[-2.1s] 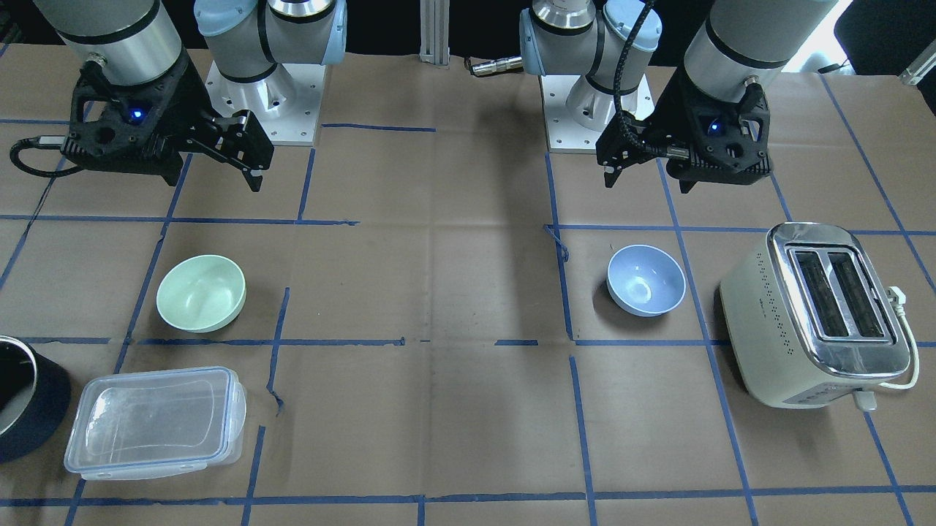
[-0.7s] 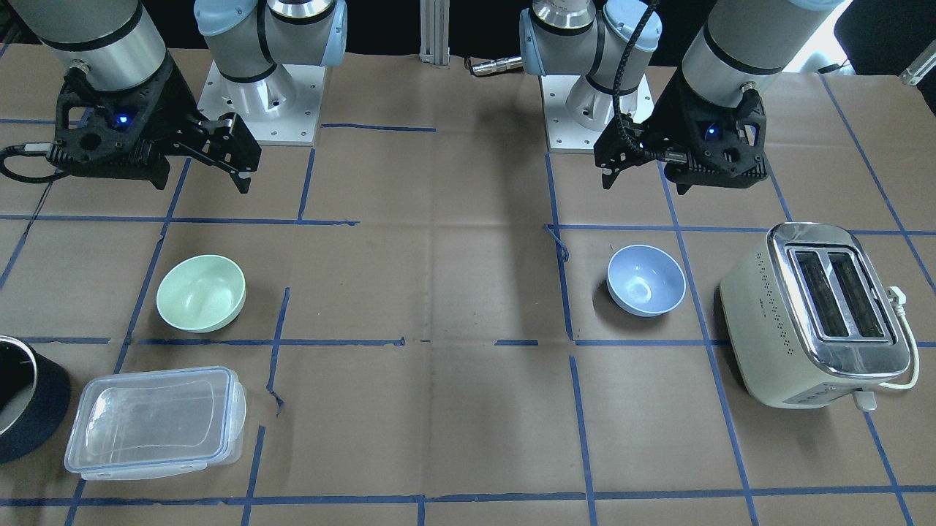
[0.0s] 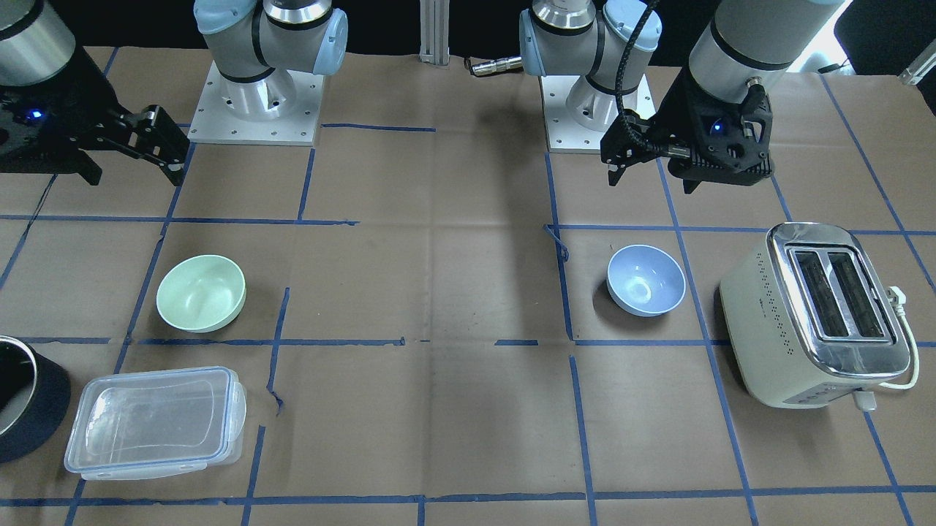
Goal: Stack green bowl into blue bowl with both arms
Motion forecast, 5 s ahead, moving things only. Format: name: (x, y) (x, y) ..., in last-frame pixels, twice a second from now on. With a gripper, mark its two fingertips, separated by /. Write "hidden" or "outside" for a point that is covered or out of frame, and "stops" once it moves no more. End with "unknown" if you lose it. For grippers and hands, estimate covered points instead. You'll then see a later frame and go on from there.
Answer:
green bowl: (200, 294) (200, 294) (200, 294) (200, 294) (200, 294) (200, 294) (200, 294) (200, 294) (200, 294) (191, 290) (156, 272)
blue bowl: (646, 281) (646, 281) (646, 281) (646, 281) (646, 281) (644, 284) (639, 292) (634, 299) (566, 308) (477, 316) (445, 321)
robot's left gripper: (682, 188)/(614, 181) (696, 190)/(627, 182) (705, 223)/(640, 216) (691, 272)/(633, 267) (645, 276)/(595, 270) (628, 278)/(585, 273) (613, 280)/(601, 279) (610, 290)/(608, 290) (530, 300)/(528, 300) (433, 296)/(431, 295) (409, 297)/(407, 296)
robot's right gripper: (177, 180)/(101, 179) (102, 162)/(29, 163) (94, 162)/(26, 160) (121, 200)/(56, 195) (157, 247)/(99, 242) (181, 278)/(126, 276) (192, 286)/(138, 285) (192, 289)/(141, 288) (176, 292)/(160, 292) (158, 294)/(155, 293) (113, 275)/(110, 275)

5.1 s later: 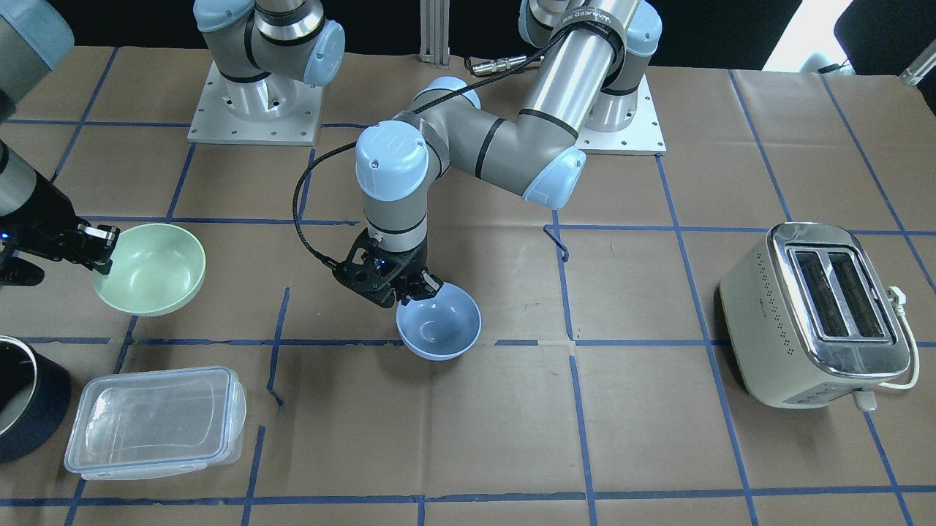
green bowl: (149, 269) (157, 257) (165, 246) (173, 234) (256, 241) (354, 250) (449, 261) (442, 286) (435, 312) (432, 319) (430, 324)
robot's left gripper: (407, 300)/(405, 299) (410, 308)/(393, 298) (461, 273)/(408, 251) (584, 204)/(517, 191) (646, 187)/(578, 183) stops
robot's right gripper: (107, 267)/(104, 267) (86, 220)/(83, 220) (86, 216)/(83, 216) (113, 225)/(110, 225) (246, 251)/(242, 251) (371, 246)/(368, 245) (405, 255)/(402, 254) (398, 294)/(395, 293) (394, 305)/(391, 304) (402, 310)/(380, 306) (385, 291)/(323, 280)

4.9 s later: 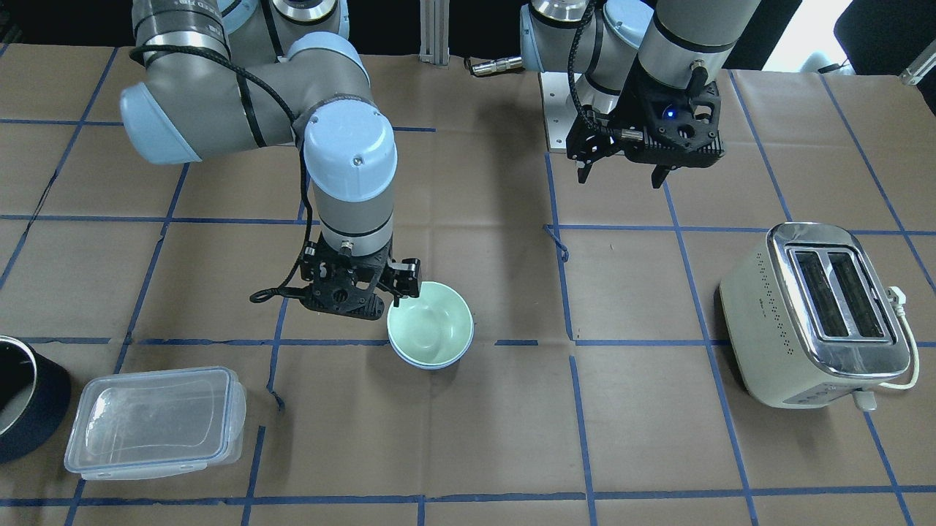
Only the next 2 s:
robot's right gripper: (391, 298)/(334, 288) (335, 235)/(267, 226) (273, 185)/(200, 177) (270, 172)/(197, 166) (270, 171)/(197, 165)

